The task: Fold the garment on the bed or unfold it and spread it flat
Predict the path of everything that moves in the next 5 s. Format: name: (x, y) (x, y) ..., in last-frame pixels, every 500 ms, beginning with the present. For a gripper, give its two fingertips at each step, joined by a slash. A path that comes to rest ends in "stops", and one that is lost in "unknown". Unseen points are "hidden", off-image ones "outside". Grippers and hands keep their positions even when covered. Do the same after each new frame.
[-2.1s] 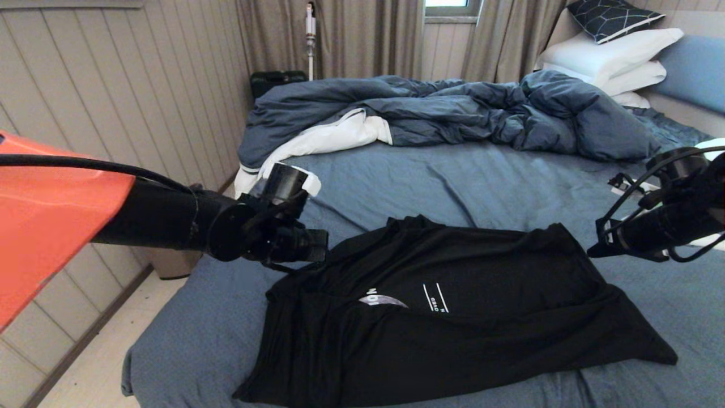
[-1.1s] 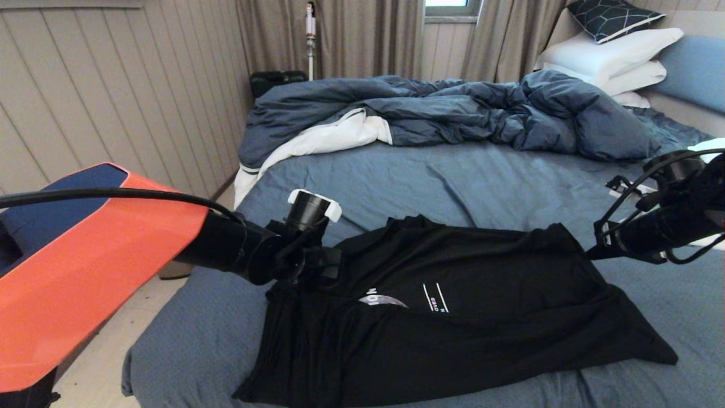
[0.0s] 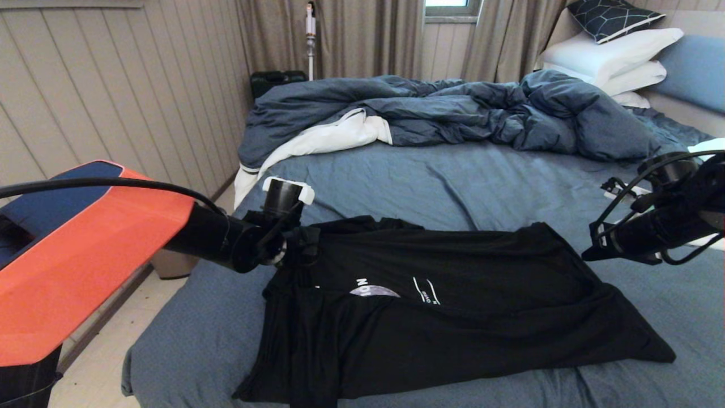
robot's left gripper: (299, 237)/(300, 237) (298, 239)/(299, 239) (299, 240)/(299, 241) (299, 241)/(300, 241) (299, 241)/(300, 242) (300, 242)/(300, 242) (300, 244)/(301, 244) (300, 235)/(300, 235) (290, 229)/(291, 229) (284, 255)/(285, 255) (283, 272)/(284, 273)
robot's right gripper: (586, 258)/(588, 259) (585, 259)/(587, 259) (570, 239)/(591, 244) (546, 229)/(582, 236) (532, 230)/(572, 237) (518, 225)/(559, 229) (525, 230)/(549, 232) (542, 220)/(544, 220) (564, 221)/(566, 221) (579, 238)/(581, 238) (596, 262)/(598, 262)

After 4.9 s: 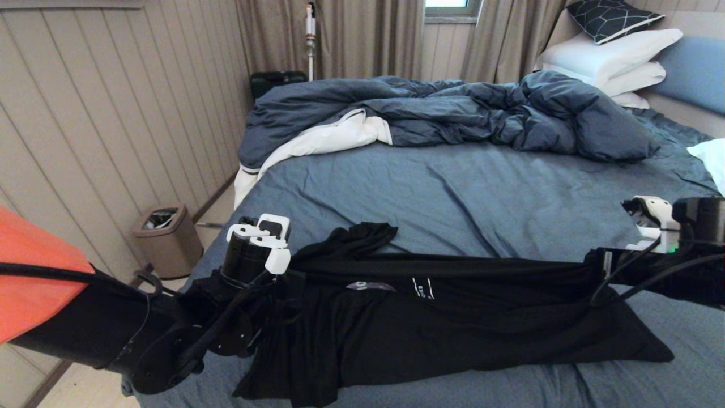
robot's left gripper: (282, 270)/(283, 270) (284, 292)/(285, 292) (264, 298)/(294, 306) (251, 288)/(299, 299) (245, 286)/(300, 299) (247, 279)/(306, 291) (260, 226)/(316, 232) (312, 223)/(321, 224) (321, 236)/(322, 236) (313, 235)/(334, 238) (313, 241)/(350, 248)
robot's right gripper: (593, 259)/(595, 259) (601, 280)/(603, 281) (600, 282)/(601, 282) (602, 279)/(604, 279) (598, 279)/(603, 279) (582, 275)/(619, 278) (579, 251)/(623, 261) (596, 248)/(597, 248) (592, 259)/(594, 259) (591, 264)/(593, 264) (591, 265)/(593, 265)

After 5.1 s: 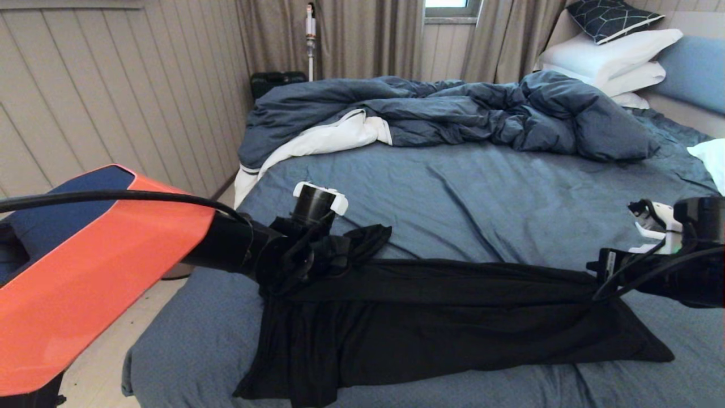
robot's left gripper: (312, 243)/(350, 250) (330, 247)/(331, 247) (328, 229)/(329, 229) (314, 256)/(315, 256) (295, 296)/(296, 297) (293, 315)/(295, 315) (292, 308)/(293, 309) (280, 302)/(309, 311) (267, 272)/(317, 282) (293, 260)/(343, 271) (298, 268)/(330, 274)

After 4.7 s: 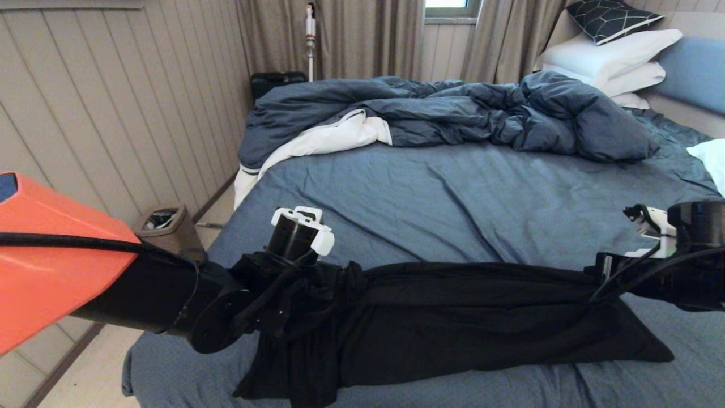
robot's left gripper: (291, 263)/(340, 273) (303, 266)/(325, 270) (309, 266)/(310, 266) (300, 303)/(301, 303) (307, 327)/(310, 328) (291, 317)/(330, 329) (284, 269)/(329, 278) (206, 313)/(208, 313) (162, 355)/(164, 354) (147, 365)/(148, 364) outside
robot's right gripper: (589, 270)/(590, 270) (589, 270)/(590, 271) (589, 271)/(590, 271) (589, 270)/(590, 271) (588, 271)/(590, 271) (588, 271)/(590, 271) (588, 271)/(590, 271) (589, 270)/(591, 270) (593, 268)/(594, 268) (598, 261)/(600, 261) (631, 296)/(633, 296)

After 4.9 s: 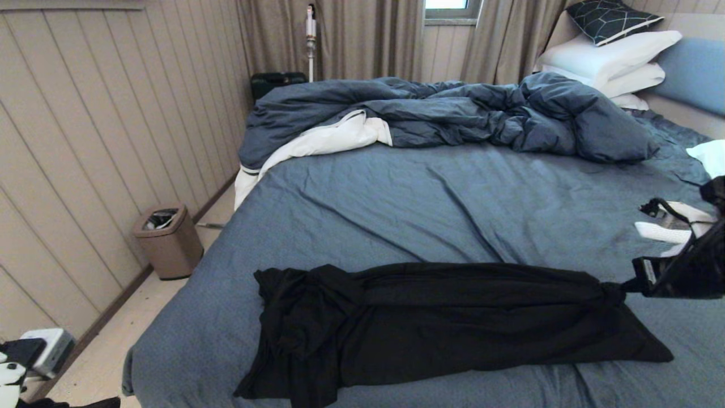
black T-shirt: (441, 324) (441, 324) (441, 324) (441, 324) (441, 324) (441, 324) (441, 324) (441, 324) (441, 324) (451, 324) (465, 323)
robot's left gripper: outside outside (109, 405)/(110, 405) (111, 406)/(113, 406) outside outside outside outside outside stops
robot's right gripper: (625, 289)/(627, 289) (646, 310)/(648, 310) (641, 305)/(643, 305) (641, 306)/(643, 306) (653, 306)/(655, 306) (638, 309)/(674, 310) (608, 304)/(655, 305) (578, 310)/(626, 310) (583, 319)/(619, 319) (603, 318)/(605, 318) (633, 303)/(636, 303)

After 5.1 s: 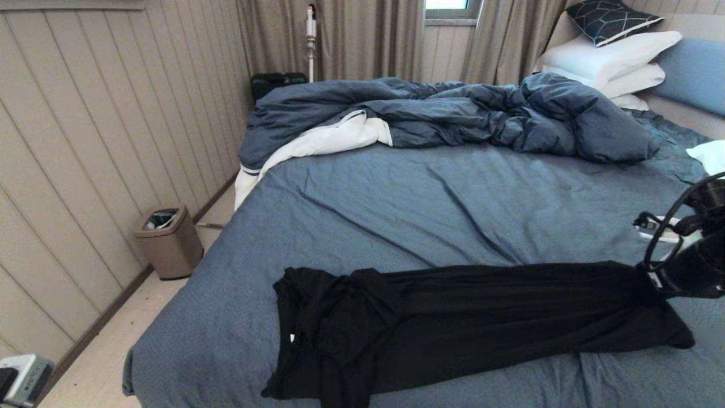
black T-shirt: (467, 323) (476, 322) (485, 321) (488, 321) (469, 322) (450, 324) (441, 332) stops
robot's right gripper: (642, 300)/(645, 300) (715, 292)/(719, 293) (681, 273)/(684, 274) (555, 251)/(557, 251) (474, 277)/(476, 276) (428, 278)/(430, 277) (406, 291)/(428, 277) (412, 283)/(448, 265) (495, 265)/(522, 257) (706, 368)/(708, 368) outside

